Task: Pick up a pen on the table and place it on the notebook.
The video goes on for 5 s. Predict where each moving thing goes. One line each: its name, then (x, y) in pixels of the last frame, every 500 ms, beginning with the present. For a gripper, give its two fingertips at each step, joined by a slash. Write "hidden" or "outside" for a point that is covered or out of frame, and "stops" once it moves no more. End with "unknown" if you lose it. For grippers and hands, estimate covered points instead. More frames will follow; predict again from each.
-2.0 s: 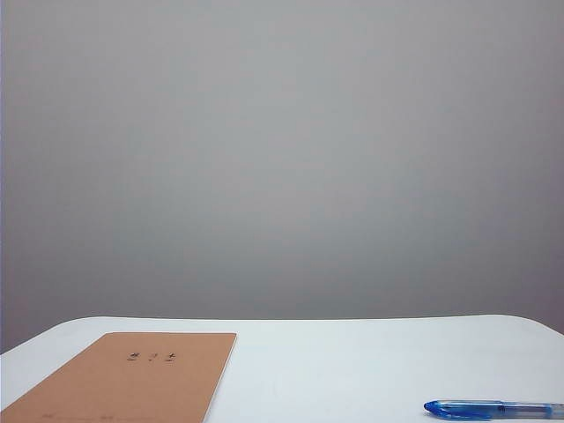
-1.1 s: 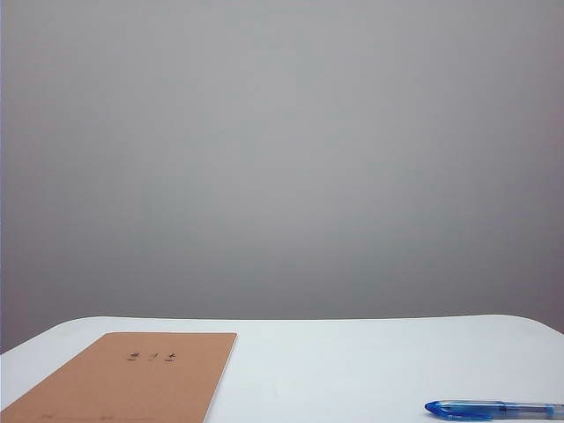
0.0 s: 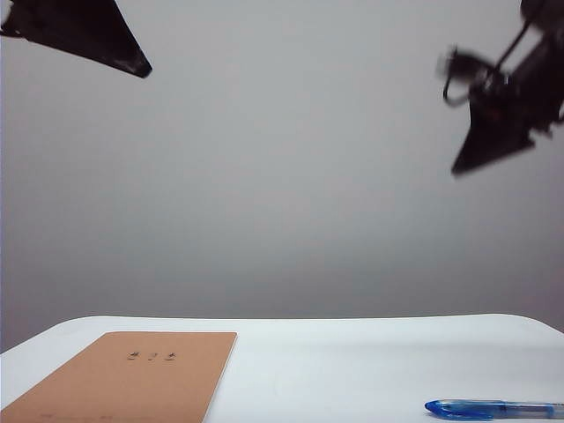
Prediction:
blue pen: (506, 410) (506, 410) (506, 410) (506, 410) (506, 411) (505, 410) (505, 399) (496, 379) (443, 280) (308, 221) (183, 259)
robot's left gripper: (147, 76)/(148, 76) (168, 88)/(177, 80) (169, 92)/(177, 86) (167, 96)/(175, 90) (165, 99)/(172, 93) (165, 99)/(172, 93) (161, 104)/(169, 98) (158, 116)/(166, 111) (162, 109)/(170, 105) (121, 97)/(132, 96) (28, 88)/(37, 89)
robot's right gripper: (452, 170)/(453, 170) (487, 257)/(485, 254) (492, 352)/(474, 343) (513, 400)/(490, 384) (514, 420)/(496, 401) outside/(501, 407) outside/(508, 420) outside (423, 275)/(425, 275) (272, 190)/(275, 190) (168, 251)/(173, 252)

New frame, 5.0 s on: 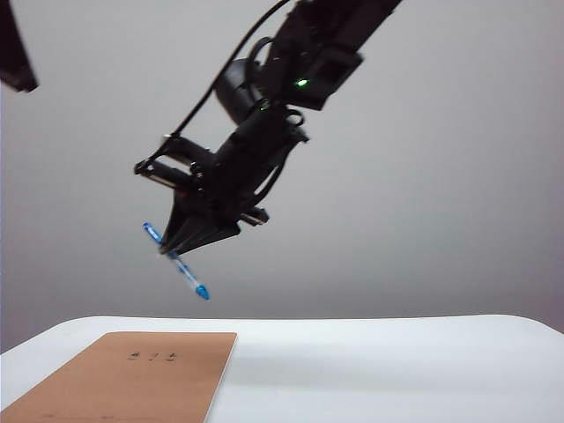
blue pen: (176, 261) (179, 333) (161, 353) (143, 357) (148, 367) stops
robot's left gripper: (24, 91)/(33, 91) (5, 93)/(13, 94) (16, 88)/(23, 88) (22, 87)/(30, 86) (21, 88)/(29, 87) outside outside outside outside outside outside
robot's right gripper: (164, 252)/(170, 253) (160, 321)/(166, 321) (122, 363)/(128, 363) (113, 346)/(131, 345) (105, 344)/(137, 342) (207, 216)/(209, 216) outside (442, 6)/(444, 6) outside outside outside

